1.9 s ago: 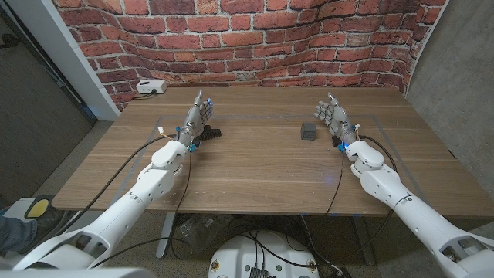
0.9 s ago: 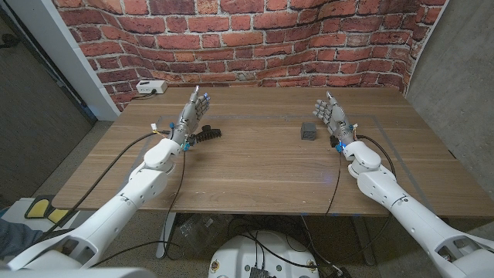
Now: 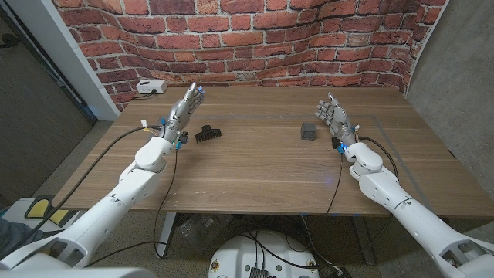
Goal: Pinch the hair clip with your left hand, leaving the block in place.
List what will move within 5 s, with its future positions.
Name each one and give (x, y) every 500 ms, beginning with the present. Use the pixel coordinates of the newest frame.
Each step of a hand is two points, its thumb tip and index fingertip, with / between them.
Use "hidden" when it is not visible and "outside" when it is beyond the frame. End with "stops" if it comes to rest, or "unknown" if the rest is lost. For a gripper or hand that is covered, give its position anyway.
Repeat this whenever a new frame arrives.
left robot hand: (194, 83)/(201, 89) (198, 88)/(197, 89) (201, 93)/(194, 90) (202, 97)/(192, 92) (204, 103)/(193, 94) (208, 113)/(199, 100) (209, 119)/(202, 105) (206, 123)/(203, 109) (208, 128)/(204, 114) (210, 132)/(206, 118) (211, 134)/(207, 121)

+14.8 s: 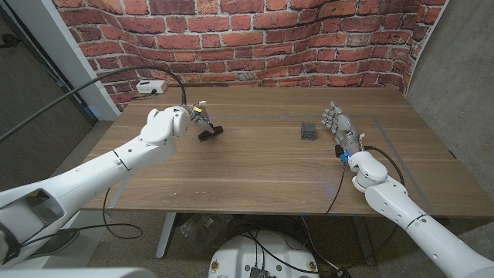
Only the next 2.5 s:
left robot hand: (213, 132)/(208, 121) (217, 123)/(208, 116) (219, 114)/(209, 108) (218, 101)/(211, 99) (211, 91)/(212, 97) (202, 87)/(210, 92)
right robot hand: (332, 102)/(326, 110) (333, 102)/(326, 110) (333, 101)/(326, 109) (334, 99)/(325, 107) (334, 95)/(325, 102) (335, 91)/(324, 97)

